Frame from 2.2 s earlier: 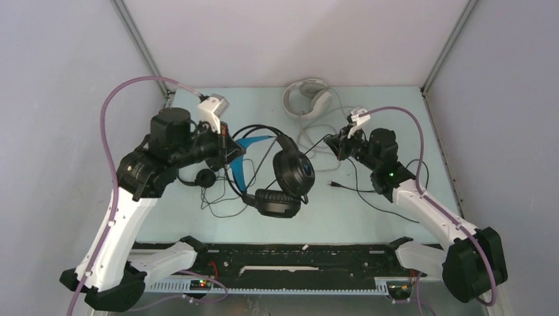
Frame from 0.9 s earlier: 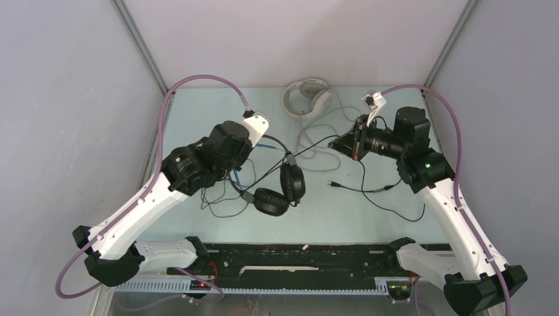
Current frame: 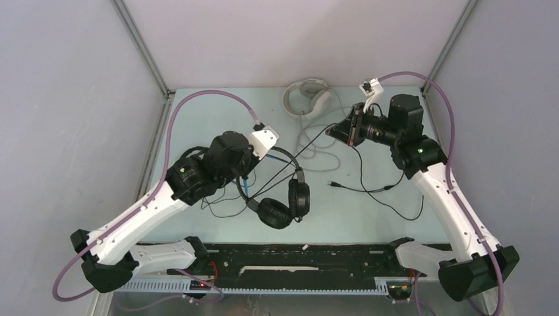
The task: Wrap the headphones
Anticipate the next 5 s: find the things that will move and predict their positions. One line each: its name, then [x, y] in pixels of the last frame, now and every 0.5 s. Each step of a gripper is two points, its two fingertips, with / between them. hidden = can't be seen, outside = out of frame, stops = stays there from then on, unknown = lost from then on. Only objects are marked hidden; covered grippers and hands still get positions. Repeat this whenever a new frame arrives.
black and blue headphones: [276, 189] [277, 184] [276, 178] [273, 167] [271, 154] [270, 136] [268, 117] [272, 114] [268, 107] [265, 103] [269, 103]
robot's left gripper: [253, 155]/[253, 155] [252, 153]/[252, 153] [246, 151]/[246, 151] [236, 147]/[236, 147] [233, 147]/[233, 147] [229, 137]/[229, 137] [231, 124]/[231, 124] [238, 123]/[238, 123] [235, 117]/[235, 117] [233, 112]/[233, 112] [229, 112]/[229, 112]
robot's right gripper: [328, 130]/[328, 130] [328, 130]/[328, 130] [320, 141]/[320, 141] [309, 144]/[309, 143] [282, 157]/[283, 156] [274, 176]/[275, 175] [284, 190]/[285, 187] [287, 197]/[288, 194] [288, 200]/[288, 200] [283, 207]/[283, 206] [275, 218]/[275, 218]

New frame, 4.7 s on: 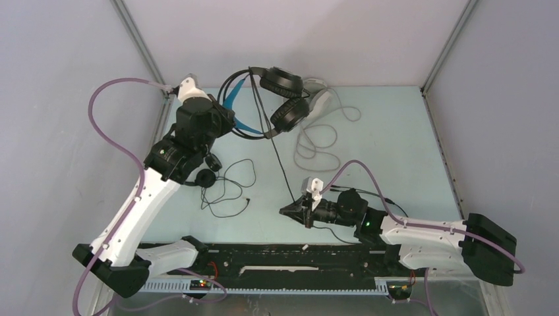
black and blue headphones: [266, 103] [271, 103] [274, 105] [275, 118] [277, 137] [280, 177] [277, 191] stops
robot's left gripper: [231, 112]/[231, 112] [232, 112]/[232, 112] [240, 112]/[240, 112] [241, 123]/[241, 123] [245, 131]/[245, 131] [257, 153]/[257, 153] [263, 157]/[263, 157] [264, 148]/[264, 148] stops
robot's right gripper: [279, 211]/[279, 211] [271, 220]/[272, 220] [269, 210]/[269, 210] [284, 209]/[284, 209] [293, 203]/[293, 203] [303, 185]/[303, 185] [305, 189]/[305, 189] [309, 194]/[309, 194] [308, 197]/[308, 197] [306, 194]/[306, 194] [307, 182]/[307, 182]

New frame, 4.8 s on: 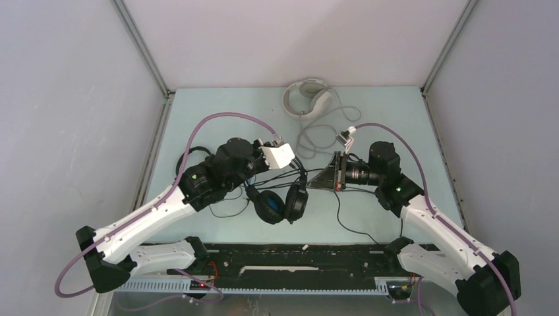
black and blue headphones: [278, 189] [279, 187] [286, 171] [292, 152] [297, 135] [301, 123] [297, 117] [298, 115] [299, 113] [294, 109] [297, 135]
robot's left gripper: [264, 148]/[264, 148] [265, 147]/[265, 147] [259, 141]/[259, 141] [257, 139]/[257, 139] [262, 133]/[262, 133] [262, 127]/[262, 127] [260, 125]/[260, 125] [260, 123]/[260, 123] [261, 121]/[261, 121] [257, 119]/[257, 119] [261, 130]/[261, 130]
robot's right gripper: [306, 184]/[306, 184] [306, 179]/[306, 179] [296, 173]/[296, 173] [284, 176]/[285, 176] [291, 176]/[292, 175] [287, 187]/[288, 185] [291, 202]/[293, 198] [288, 206]/[293, 199] [290, 210]/[293, 204] [295, 208]/[295, 208] [306, 188]/[306, 188]

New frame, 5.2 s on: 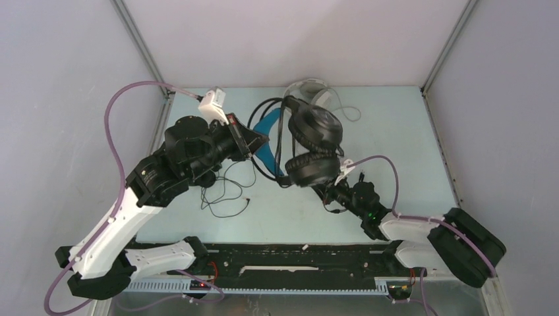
black and blue headphones: [298, 143] [297, 182] [288, 200] [287, 195] [286, 190] [290, 180] [294, 171] [295, 163] [296, 154] [296, 145] [295, 138]
robot's left gripper: [267, 137]/[267, 137] [269, 159]/[269, 159] [269, 164]/[269, 164] [266, 161]/[266, 161] [263, 156]/[263, 156] [264, 153]/[264, 153] [265, 150]/[265, 150] [262, 149]/[262, 149] [258, 148]/[258, 148] [256, 147]/[256, 147] [255, 140]/[255, 140]
robot's right gripper: [310, 182]/[310, 182] [332, 164]/[332, 164] [331, 159]/[331, 159] [332, 157]/[332, 157] [328, 165]/[329, 165] [313, 172]/[313, 171] [299, 172]/[300, 171] [295, 171]/[295, 170] [288, 170]/[288, 170] stops

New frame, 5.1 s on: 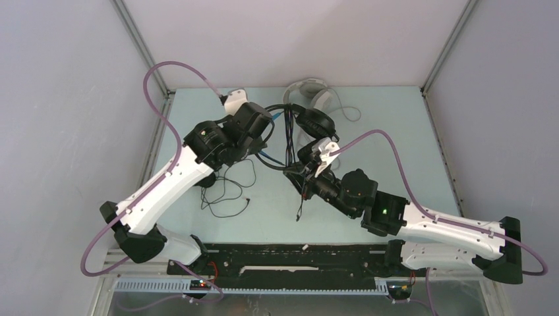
black and blue headphones: [295, 137] [295, 129] [295, 125] [295, 121] [294, 117] [294, 115] [293, 114] [291, 116] [291, 117] [299, 136] [303, 178]
robot's left gripper: [255, 140]/[255, 140] [252, 136]/[252, 136] [252, 135]/[252, 135] [253, 134]/[253, 134] [255, 130]/[255, 130] [255, 127]/[255, 127] [256, 130]/[256, 130] [254, 131]/[254, 131] [255, 132]/[255, 132] [267, 138]/[267, 138] [278, 156]/[278, 156]
robot's right gripper: [284, 171]/[284, 171] [284, 170]/[285, 169] [284, 171]/[286, 169] [285, 170]/[289, 167] [284, 177]/[290, 171] [290, 186]/[297, 175] [290, 196]/[295, 183] [288, 197]/[293, 187] [287, 198]/[292, 187] [292, 190]/[292, 189] [305, 182]/[305, 182]

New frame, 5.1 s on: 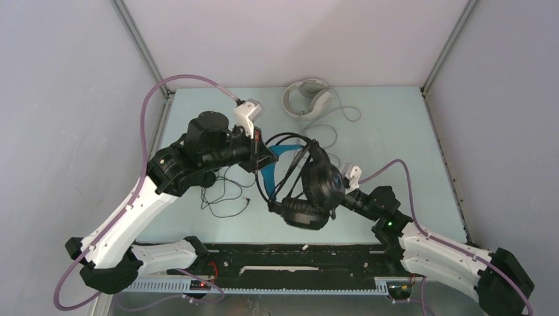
black and blue headphones: [302, 182] [281, 208] [287, 206] [293, 205] [297, 207] [302, 207] stops
robot's left gripper: [277, 157]/[277, 157] [276, 169]/[276, 169] [286, 163]/[286, 163] [300, 171]/[300, 171] [303, 175]/[303, 180] [310, 170]/[307, 185] [312, 165]/[313, 183] [270, 136]/[291, 157] [222, 160]/[248, 174] [217, 161]/[243, 174] [222, 162]/[248, 176]
robot's right gripper: [306, 183]/[306, 183] [311, 201]/[311, 201] [317, 207]/[317, 207] [325, 209]/[326, 209] [327, 215]/[327, 215] [328, 211]/[329, 211] [333, 206]/[336, 206] [333, 182]/[343, 183] [313, 131]/[327, 135] [315, 88]/[330, 85] [313, 86]/[331, 95]

